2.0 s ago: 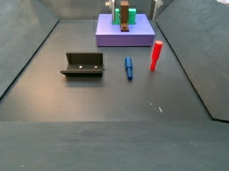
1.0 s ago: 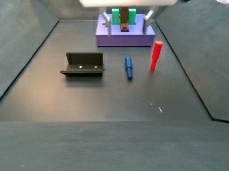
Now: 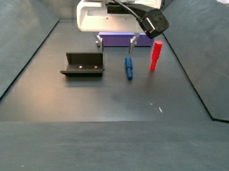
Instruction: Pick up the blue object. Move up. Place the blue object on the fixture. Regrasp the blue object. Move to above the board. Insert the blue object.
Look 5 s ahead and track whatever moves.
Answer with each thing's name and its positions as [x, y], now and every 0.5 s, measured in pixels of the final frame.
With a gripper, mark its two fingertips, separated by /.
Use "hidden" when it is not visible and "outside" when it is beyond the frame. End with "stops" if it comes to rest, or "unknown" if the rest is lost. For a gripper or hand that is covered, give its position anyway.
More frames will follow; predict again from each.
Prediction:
gripper: [102, 51]/[128, 52] [103, 53]/[129, 54] [105, 57]/[130, 57] [110, 56]/[134, 57] [112, 58]/[135, 58] [111, 58]/[134, 58] [108, 57]/[131, 57] [108, 56]/[131, 56] [108, 56]/[131, 56] [108, 58]/[131, 57] [109, 60]/[131, 59]

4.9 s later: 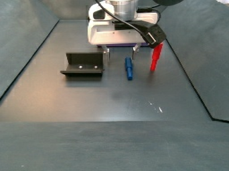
blue stepped peg: [129, 68] [129, 68] [127, 69] [127, 70] [126, 71] [125, 67] [124, 60] [112, 57] [99, 50] [91, 50] [83, 49]
gripper: [109, 59]/[131, 58] [109, 60]/[132, 59] [116, 60]/[126, 59] [115, 60]/[125, 59] [115, 61]/[125, 60] [115, 61]/[125, 60] [114, 49]/[125, 48] [103, 44]/[115, 44] [88, 28]/[100, 30] [80, 23]/[92, 25] [74, 28]/[86, 31]

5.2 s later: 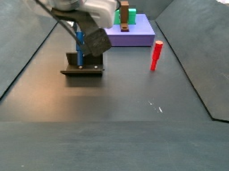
blue stepped peg: [80, 49] [81, 51] [82, 54] [82, 55] stops
gripper: [73, 29]/[85, 32] [74, 34]/[85, 37] [76, 38]/[87, 40] [77, 39]/[88, 41] [69, 31]/[93, 36] [67, 26]/[94, 28] [65, 28]/[93, 28] [57, 24]/[85, 26] [61, 31]/[88, 33] [64, 39]/[90, 41] [63, 44]/[89, 45]

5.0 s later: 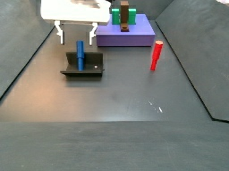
blue stepped peg: [80, 55] [80, 55] [80, 55] [79, 55] [78, 55] [79, 55] [74, 31] hidden hidden hidden hidden
gripper: [63, 44]/[89, 45] [63, 47]/[89, 48] [63, 48]/[89, 49] [70, 47]/[81, 48] [71, 47]/[83, 47] [73, 47]/[84, 48] [66, 22]/[80, 22] outside outside outside outside

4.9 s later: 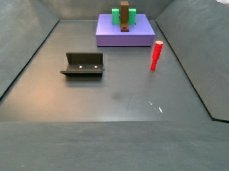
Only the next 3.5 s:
blue stepped peg: hidden hidden hidden hidden [123, 1] [123, 5] [123, 7] [123, 9]
gripper: outside outside outside outside outside outside outside [117, 0]/outside

